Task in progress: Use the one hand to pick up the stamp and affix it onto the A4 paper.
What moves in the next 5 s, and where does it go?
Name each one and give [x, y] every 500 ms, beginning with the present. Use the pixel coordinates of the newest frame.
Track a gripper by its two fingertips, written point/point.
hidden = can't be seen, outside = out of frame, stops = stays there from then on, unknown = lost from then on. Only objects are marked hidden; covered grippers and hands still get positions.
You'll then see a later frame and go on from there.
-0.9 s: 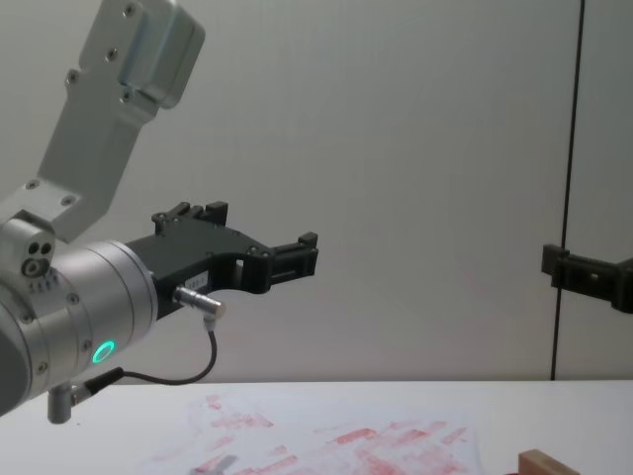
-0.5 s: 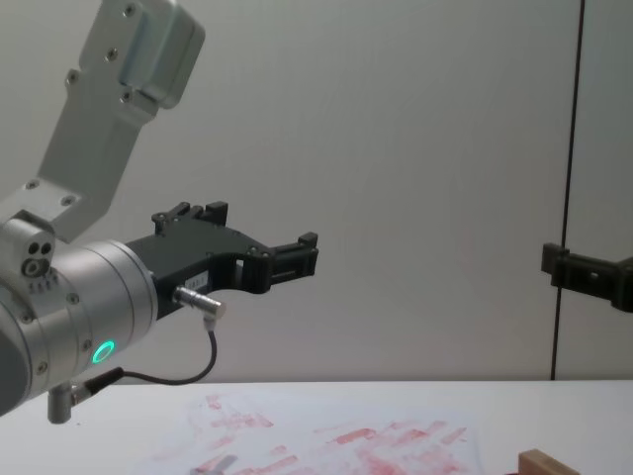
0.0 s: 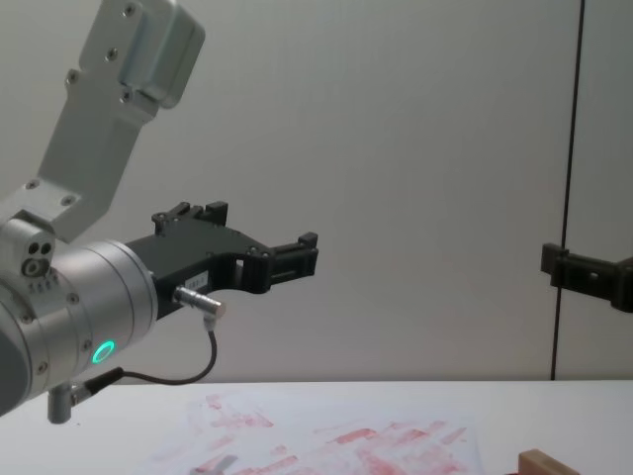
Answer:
wooden stamp: [546, 469] [546, 469] [546, 469] [546, 469] [546, 469] [546, 469] [545, 469] [534, 447] [478, 375] [399, 394] [386, 463]
robot's right gripper: [539, 262]/[626, 246] [555, 284]/outside [566, 357]/outside [544, 434]/[626, 415] [513, 472]/[590, 448] outside/[568, 459] outside/[546, 468] [516, 461]/[533, 454] [452, 366]/[468, 362] [377, 390]/[393, 384] [365, 467]/[381, 459]

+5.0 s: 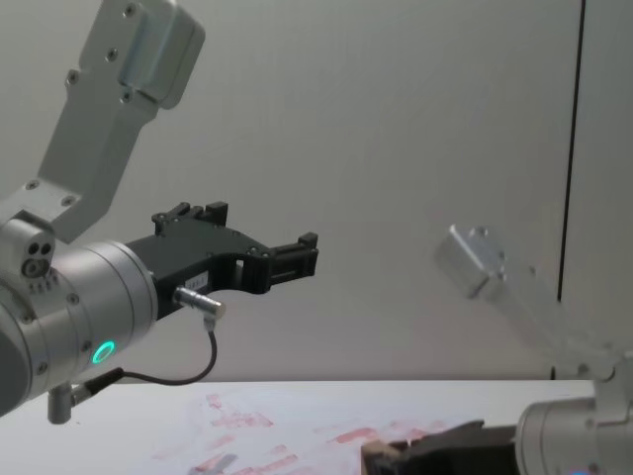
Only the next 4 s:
wooden stamp: [386, 463] [387, 467] [385, 423] [436, 377] [512, 398] [544, 442] [532, 460] [528, 465] [528, 465]
robot's right gripper: [365, 467]/[381, 459] outside [359, 430]/[375, 424] [406, 348]/[422, 345] [499, 392]/[516, 388] [524, 445]/[540, 439] [511, 467]/[527, 460] [490, 471]/[522, 457] outside/[534, 450]

